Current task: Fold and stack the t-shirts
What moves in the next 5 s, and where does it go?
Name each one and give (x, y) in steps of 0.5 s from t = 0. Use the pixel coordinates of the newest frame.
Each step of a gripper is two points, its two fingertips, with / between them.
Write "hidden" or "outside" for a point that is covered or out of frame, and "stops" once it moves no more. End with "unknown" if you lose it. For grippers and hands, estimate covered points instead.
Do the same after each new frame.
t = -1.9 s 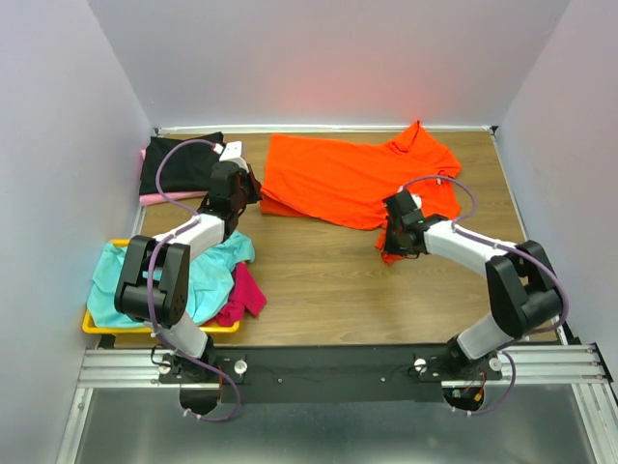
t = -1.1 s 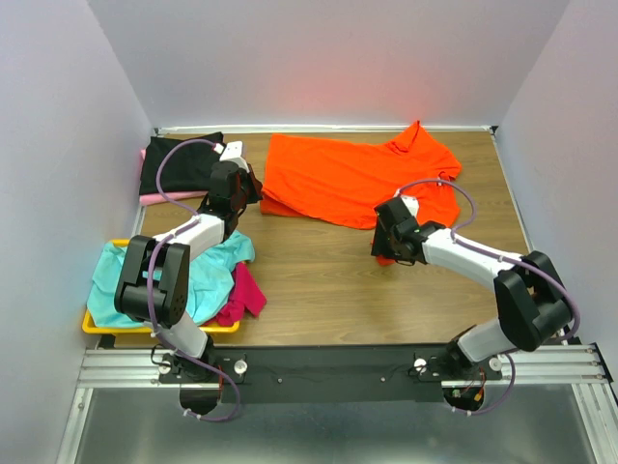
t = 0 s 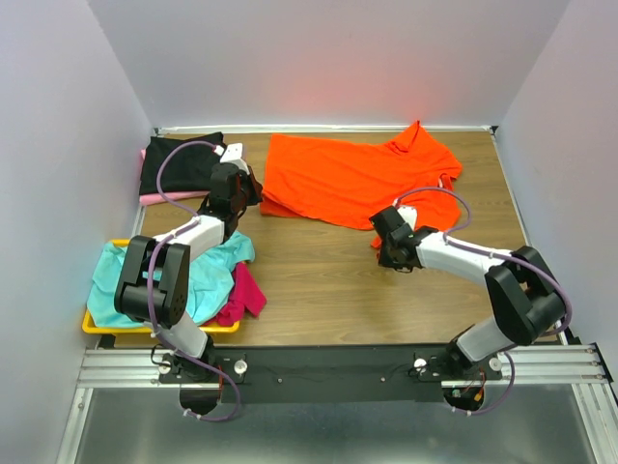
orange t-shirt: (362, 185) (360, 184) (358, 183) (356, 185) (354, 191) (352, 195) (347, 200) (344, 204) stops
robot's left gripper: (260, 185)/(260, 185) (257, 187)/(257, 187) (249, 186)/(249, 186) (245, 188)/(245, 188) (245, 188)/(245, 188) (242, 197)/(242, 197) (230, 202)/(230, 202) (240, 210)/(240, 210) (234, 207)/(234, 207) (228, 209)/(228, 209) (219, 198)/(241, 189)
robot's right gripper: (388, 262)/(388, 262) (421, 232)/(421, 232) (449, 215)/(449, 215) (463, 201)/(463, 201) (441, 216)/(441, 216) (442, 223)/(442, 223) (449, 222)/(449, 222) (436, 208)/(436, 208) (435, 192)/(435, 192) (425, 191)/(425, 191) (412, 188)/(441, 191)

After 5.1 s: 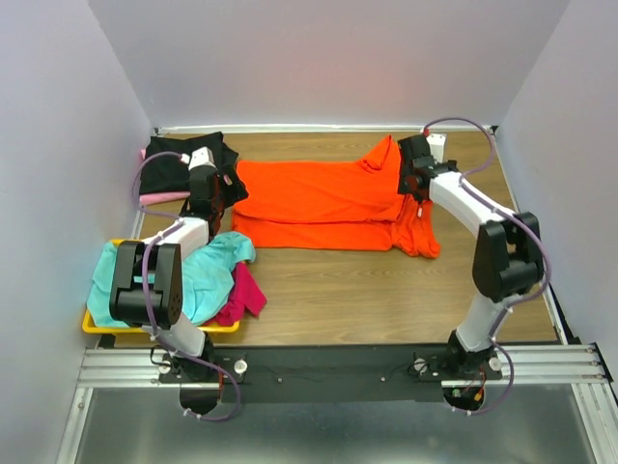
robot's left gripper: (219, 194)/(243, 185) (276, 205)/(302, 203) (292, 220)/(316, 219) (293, 224)/(317, 223) (291, 225)/(315, 224) (286, 224)/(310, 222) stops
robot's right gripper: (414, 190)/(444, 194) (416, 232)/(445, 239) (420, 241)/(437, 246) (420, 247)/(432, 250) (432, 249)/(432, 249) (446, 248)/(446, 248) (452, 236)/(452, 236) (453, 238)/(472, 244) (434, 235)/(459, 245) (433, 246)/(453, 254) (447, 251)/(451, 253)

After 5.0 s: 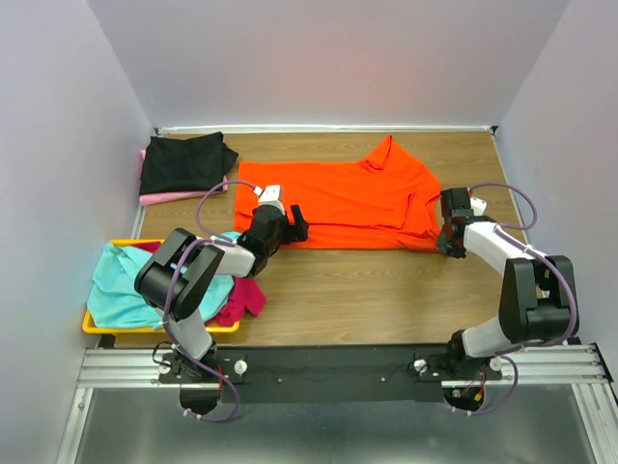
robot's right gripper: (447, 251)/(451, 253) (454, 244)/(454, 244) (461, 242)/(461, 242) (440, 214)/(465, 224) (395, 220)/(408, 223) (391, 219)/(394, 219) (387, 206)/(388, 206) (370, 197)/(378, 199) (378, 205)/(400, 210) (387, 221)/(403, 225) (390, 220)/(399, 222)

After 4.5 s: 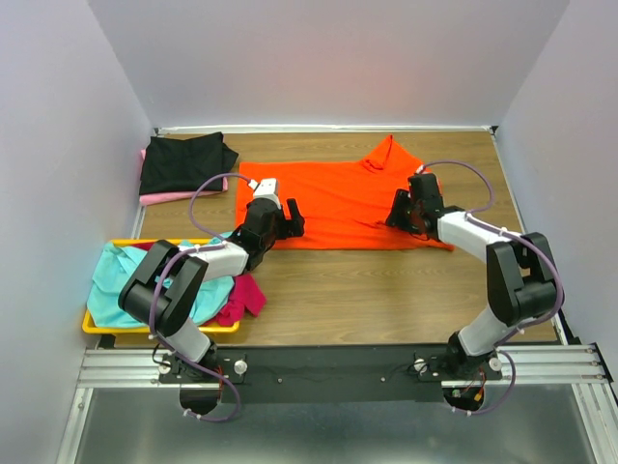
orange t-shirt: (346, 202) (346, 202) (346, 202) (346, 202) (346, 202) (346, 202) (346, 202) (355, 205) (362, 213) (363, 224) (362, 227)
robot's left gripper: (277, 221)/(303, 219) (277, 221)/(303, 220) (277, 222)/(303, 221) (277, 222)/(303, 221) (277, 223)/(303, 222) (278, 219)/(304, 218) (281, 220)/(306, 219) (288, 222)/(313, 221) (293, 233)/(318, 234) (294, 251)/(319, 251) (294, 238)/(322, 238)
robot's right gripper: (387, 221)/(402, 226) (390, 219)/(399, 222) (391, 218)/(396, 219) (390, 208)/(390, 208) (381, 208)/(381, 208) (372, 198)/(399, 202) (386, 218)/(413, 226) (407, 212)/(431, 226) (420, 224)/(442, 242) (437, 230)/(458, 252) (447, 197)/(470, 217)

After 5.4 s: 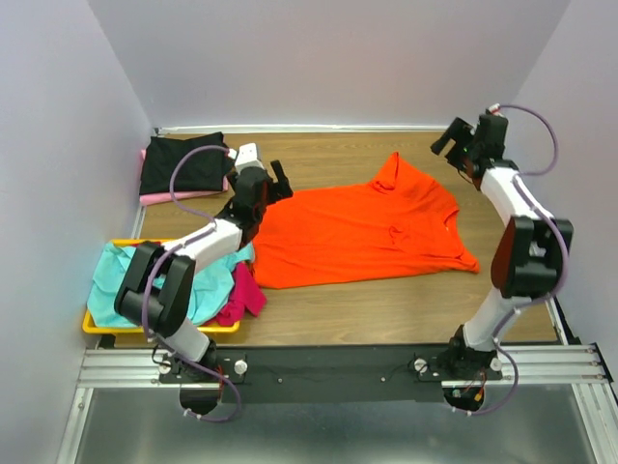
robot's left gripper: (258, 186)/(286, 180) (240, 188)/(267, 181) (239, 189)/(266, 182) (238, 188)/(265, 182) (237, 185)/(264, 180) (241, 183)/(263, 179) (241, 197)/(260, 193) (244, 184)/(261, 181) (248, 188)/(261, 185) (256, 188)/(256, 188) (251, 185)/(251, 185)
robot's right gripper: (432, 146)/(455, 161) (400, 144)/(419, 153) (386, 148)/(402, 154) (390, 153)/(395, 155) (401, 159)/(401, 159) (412, 160)/(412, 160) (422, 161)/(422, 161) (421, 161)/(421, 161) (420, 162)/(420, 162) (420, 161)/(420, 161) (426, 152)/(426, 152)

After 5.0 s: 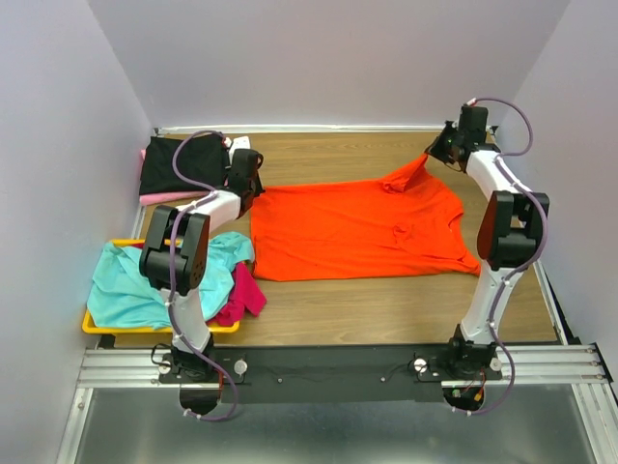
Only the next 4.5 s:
orange t-shirt: (363, 226) (364, 232) (365, 237) stops
robot's left gripper: (251, 185)/(251, 185) (251, 188)/(251, 188) (254, 198)/(254, 198) (250, 205)/(250, 205) (235, 219)/(258, 213) (257, 196)/(281, 193) (262, 190)/(288, 189) (266, 194)/(291, 194) stops
robot's right gripper: (426, 152)/(426, 152) (435, 166)/(435, 166) (439, 198)/(439, 198) (447, 203)/(447, 203) (444, 221)/(465, 234) (418, 222)/(435, 229) (398, 240)/(409, 242) (400, 244)/(409, 246) (402, 243)/(404, 244) (403, 234)/(403, 234)

